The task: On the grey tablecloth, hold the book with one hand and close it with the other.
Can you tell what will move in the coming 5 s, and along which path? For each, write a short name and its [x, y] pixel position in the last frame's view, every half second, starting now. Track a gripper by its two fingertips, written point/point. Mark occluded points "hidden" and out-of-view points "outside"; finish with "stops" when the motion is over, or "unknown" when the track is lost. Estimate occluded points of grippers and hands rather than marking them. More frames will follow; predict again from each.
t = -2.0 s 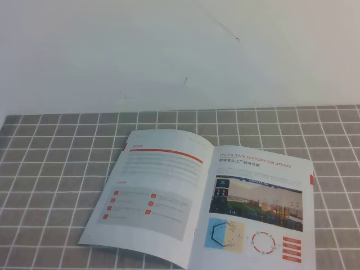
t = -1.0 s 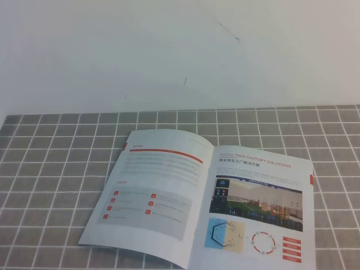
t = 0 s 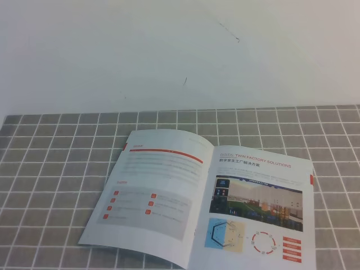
white brochure book: [201, 202] [201, 202] [201, 202] [201, 202] [201, 202] [201, 202] [200, 202] [200, 201] [225, 201] [249, 201] [250, 204]
left gripper: outside outside outside outside [98, 155]/[98, 165] [102, 157]/[101, 168] [109, 161]/[105, 173] [115, 164]/[110, 178] [149, 177]/[149, 196] [194, 165]/[193, 173] [137, 182]/[137, 190]
right gripper: outside outside outside outside [308, 190]/[313, 200] [303, 198]/[308, 208] [294, 211]/[301, 221] [286, 224]/[293, 234] [286, 224]/[293, 234] [285, 223]/[292, 233] [297, 215]/[306, 225]

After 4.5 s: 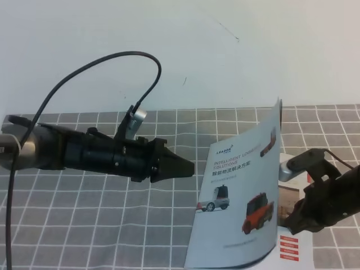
white brochure book: [249, 201] [250, 204] [252, 207] [253, 210] stops
left gripper: [194, 165]/[193, 173] [137, 182]/[137, 190] [81, 198]/[81, 207] [24, 214]/[25, 224] [40, 227]/[45, 235] outside outside outside outside outside outside
right gripper: [285, 223]/[292, 233] [297, 215]/[306, 225] [310, 206]/[319, 216] [323, 198]/[332, 207] outside outside outside outside outside outside outside

